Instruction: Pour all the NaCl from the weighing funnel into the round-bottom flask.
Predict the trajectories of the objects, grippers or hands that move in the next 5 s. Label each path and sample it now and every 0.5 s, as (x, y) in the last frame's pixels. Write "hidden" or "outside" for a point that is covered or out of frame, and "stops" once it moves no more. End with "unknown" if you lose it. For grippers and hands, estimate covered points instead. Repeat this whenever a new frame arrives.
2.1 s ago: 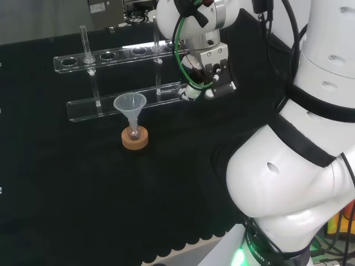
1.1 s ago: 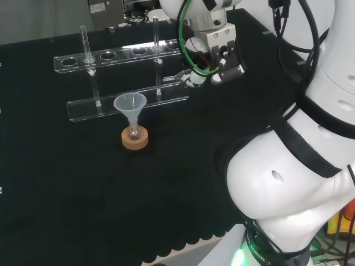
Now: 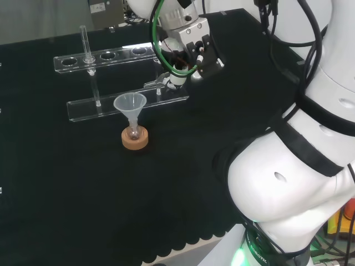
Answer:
glass weighing funnel: (161, 80) (158, 82) (155, 85) (151, 87) (152, 82) (152, 81) (149, 85) (146, 87) stops
robot's hand: (174, 84) (170, 86) (170, 88) (167, 88) (161, 79) (169, 82) (165, 88) (161, 87) (158, 87) (160, 86) (160, 85)

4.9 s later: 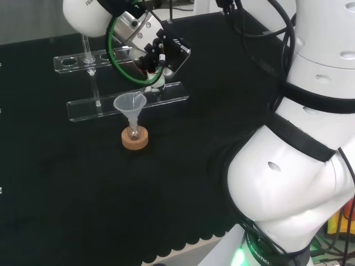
glass weighing funnel: (146, 88) (146, 88) (146, 87) (145, 87) (144, 86) (142, 86) (141, 85) (140, 85) stops
robot's hand: (160, 85) (160, 84) (159, 82) (160, 82) (158, 80) (156, 79) (154, 80) (151, 80) stops

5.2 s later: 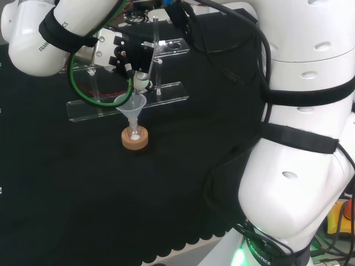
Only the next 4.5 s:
glass weighing funnel: (138, 85) (138, 85) (138, 85) (138, 84) (140, 83) (142, 82) (144, 80) (149, 78) (154, 77) (157, 76)
robot's hand: (149, 79) (149, 77) (149, 77) (150, 77) (150, 77) (154, 76) (156, 76) (162, 74) (172, 73) (171, 75)

